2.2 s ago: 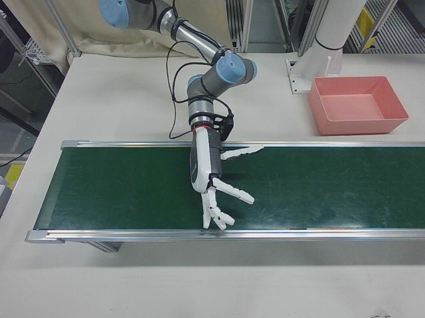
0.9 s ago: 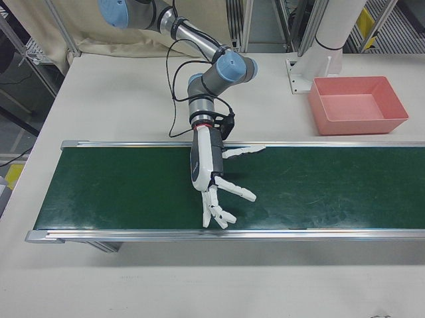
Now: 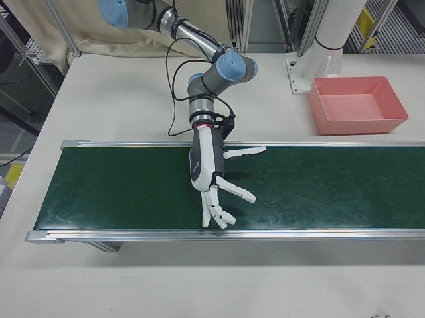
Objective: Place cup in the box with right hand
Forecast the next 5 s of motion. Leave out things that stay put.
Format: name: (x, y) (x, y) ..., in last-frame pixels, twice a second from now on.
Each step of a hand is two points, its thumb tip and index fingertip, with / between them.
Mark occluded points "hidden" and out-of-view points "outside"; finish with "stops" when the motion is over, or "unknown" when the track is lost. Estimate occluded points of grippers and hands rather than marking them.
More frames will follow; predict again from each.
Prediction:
blue plastic cup: hidden hidden hidden hidden hidden hidden hidden hidden hidden (396, 180) (377, 180)
white five-fingered robot hand: (266, 148)/(254, 201) (265, 149)/(254, 201) (264, 151)/(253, 202) (264, 153)/(252, 203) (263, 155)/(251, 204) (262, 155)/(250, 205) stops

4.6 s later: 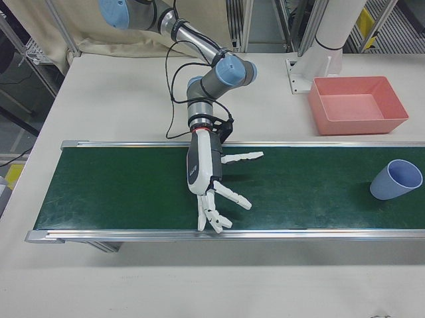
blue plastic cup: (396, 180) (371, 180) (347, 180) (322, 180) (297, 179) (275, 179) (264, 178) (254, 177) (259, 162) (313, 106) (367, 49)
white five-fingered robot hand: (262, 154)/(250, 207) (262, 154)/(249, 207) (261, 154)/(249, 206) (263, 155)/(251, 206) (263, 155)/(251, 205) (263, 156)/(251, 205) (262, 158)/(250, 204) (262, 161)/(249, 204) (272, 149)/(264, 189) (312, 91)/(325, 128) (352, 34)/(387, 68)

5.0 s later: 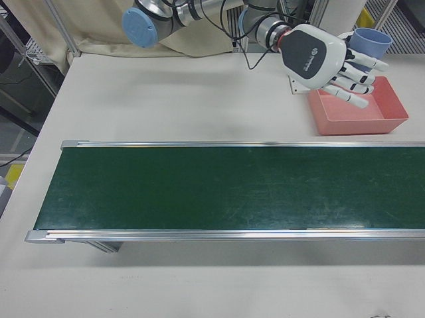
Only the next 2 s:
blue plastic cup: (367, 49) (373, 59) (378, 70) (381, 75) hidden
white five-fingered robot hand: (352, 34)/(387, 68) (363, 45)/(390, 77) (373, 56)/(392, 87) (382, 58)/(395, 91) (388, 51)/(396, 90)

